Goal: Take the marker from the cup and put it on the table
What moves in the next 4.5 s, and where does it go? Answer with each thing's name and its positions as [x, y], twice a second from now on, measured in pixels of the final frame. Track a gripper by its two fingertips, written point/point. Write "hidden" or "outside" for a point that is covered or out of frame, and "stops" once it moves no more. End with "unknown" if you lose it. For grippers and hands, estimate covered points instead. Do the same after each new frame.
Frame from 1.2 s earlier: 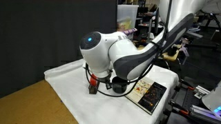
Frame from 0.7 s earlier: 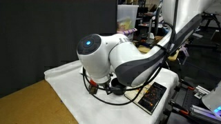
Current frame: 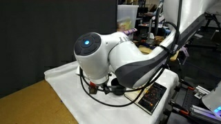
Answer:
gripper: [103, 85]/[104, 87] [106, 91]/[107, 94] [108, 91]/[109, 93] [112, 94]/[113, 97] [113, 96]/[114, 98] [114, 98]/[116, 100] [114, 98]/[117, 103] stops

